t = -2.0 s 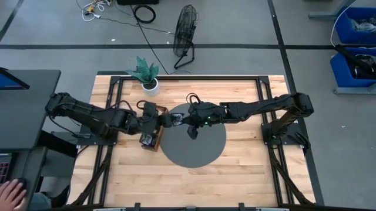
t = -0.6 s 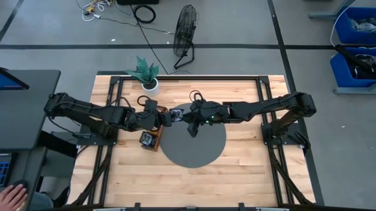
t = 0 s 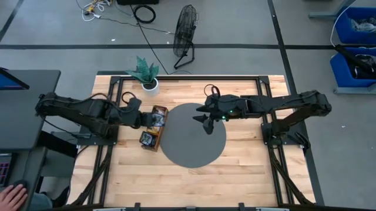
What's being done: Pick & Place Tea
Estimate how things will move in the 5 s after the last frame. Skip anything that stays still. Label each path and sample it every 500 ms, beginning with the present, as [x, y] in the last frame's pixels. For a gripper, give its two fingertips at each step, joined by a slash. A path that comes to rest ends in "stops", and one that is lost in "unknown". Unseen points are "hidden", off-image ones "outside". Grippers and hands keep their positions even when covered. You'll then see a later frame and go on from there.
dark tea packet: [157, 120] [146, 137] hidden hidden hidden hidden hidden hidden hidden [153, 142] [153, 142]
robot's left gripper: [157, 119]/[157, 119] [140, 130]/[140, 130] [144, 134]/[144, 134] [149, 138]/[149, 138] [151, 139]/[151, 139] [154, 140]/[154, 140] [153, 143]/[153, 143] [152, 140]/[155, 142] [154, 130]/[160, 134] [167, 127]/[167, 128] [169, 121]/[169, 121]
robot's right gripper: [193, 117]/[196, 110] [194, 122]/[197, 114] [193, 120]/[196, 113] [193, 120]/[196, 113] [193, 120]/[196, 113] [193, 120]/[196, 113] [193, 120]/[196, 113] [193, 120]/[196, 113] [194, 119]/[197, 112] [194, 121]/[194, 117] [198, 120]/[198, 120]

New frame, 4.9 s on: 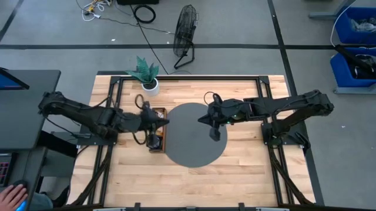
robot's left gripper: [169, 123]/[169, 123] [155, 112]/[155, 112] [144, 107]/[144, 107] [134, 108]/[134, 108] [136, 109]/[136, 109] [138, 112]/[138, 112] [141, 114]/[141, 114] [144, 116]/[144, 116] [147, 119]/[147, 119] stops
robot's right gripper: [198, 121]/[198, 120] [198, 117]/[198, 117] [197, 113]/[197, 113] [198, 112]/[198, 112] [198, 111]/[198, 111] [198, 109]/[198, 109] [198, 109]/[198, 109] [198, 109]/[198, 109] [202, 112]/[202, 112] [218, 112]/[218, 112] [236, 109]/[236, 109]

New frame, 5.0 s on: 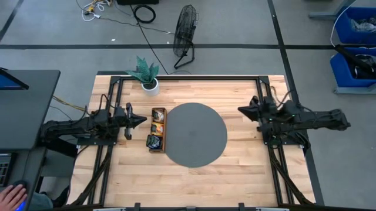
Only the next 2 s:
robot's right gripper: [236, 109]/[236, 109] [250, 109]/[250, 109] [246, 112]/[246, 112] [234, 123]/[234, 123] [233, 126]/[233, 125]

